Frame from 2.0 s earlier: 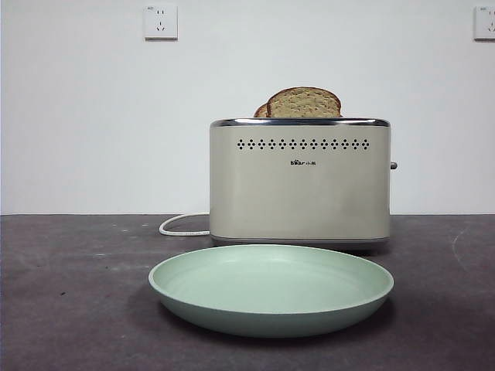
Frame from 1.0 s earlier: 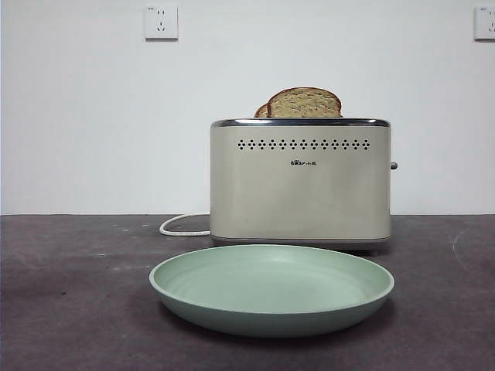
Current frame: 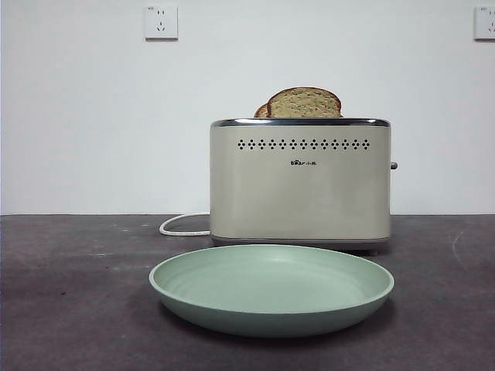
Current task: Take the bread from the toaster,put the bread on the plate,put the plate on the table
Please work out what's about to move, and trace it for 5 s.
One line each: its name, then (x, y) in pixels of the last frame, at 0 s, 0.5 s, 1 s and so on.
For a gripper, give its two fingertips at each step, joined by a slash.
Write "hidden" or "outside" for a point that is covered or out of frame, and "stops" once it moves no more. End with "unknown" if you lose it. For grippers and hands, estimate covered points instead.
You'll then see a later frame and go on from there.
slice of bread: (304, 137) (304, 137) (304, 137) (304, 137) (304, 137) (304, 137) (305, 137) (304, 131) (300, 54) hidden hidden
left gripper: outside outside outside (224, 1)/(261, 0) (250, 45)/(289, 30) (275, 100)/(315, 97) (282, 106)/(302, 106) (283, 98)/(293, 100) (279, 15)/(288, 15) outside outside

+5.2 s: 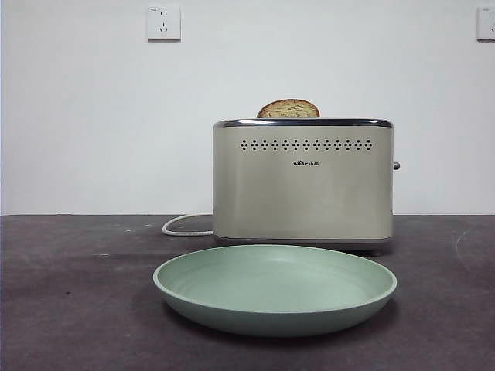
slice of bread: hidden (98, 4) (92, 11) (96, 8) (111, 5) (131, 3) (224, 85) (213, 136) (226, 151) (258, 175) (292, 229)
light green plate: (272, 290) (272, 290) (272, 290) (272, 290) (264, 241) (254, 181) (218, 142) (201, 153) (210, 159) (253, 181) (293, 235)
left gripper: outside outside outside outside outside outside outside (150, 84)/(181, 44) (149, 70)/(189, 0) outside outside
right gripper: outside (433, 45)/(493, 114) (371, 191)/(435, 236) (350, 245)/(385, 268) (346, 219)/(364, 230) (343, 180)/(349, 182) (326, 144)/(333, 146) (319, 148)/(326, 150) (324, 151)/(331, 152) (350, 171)/(357, 173) (380, 224)/(387, 227)

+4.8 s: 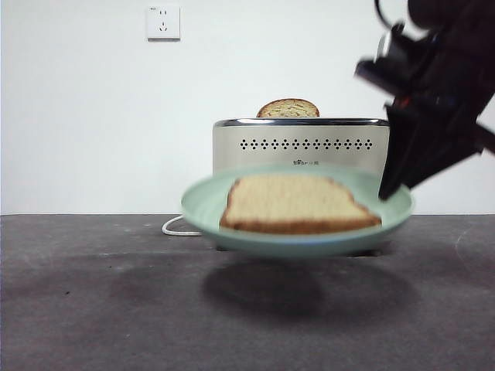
slice of bread: (295, 205) (289, 258) (286, 279) stops
light green plate: (297, 211) (289, 264) (285, 285) stops
right gripper: (383, 199)/(389, 201) (376, 256)/(383, 258) (358, 209)/(399, 227) (408, 7)/(460, 64) outside outside outside outside outside outside outside

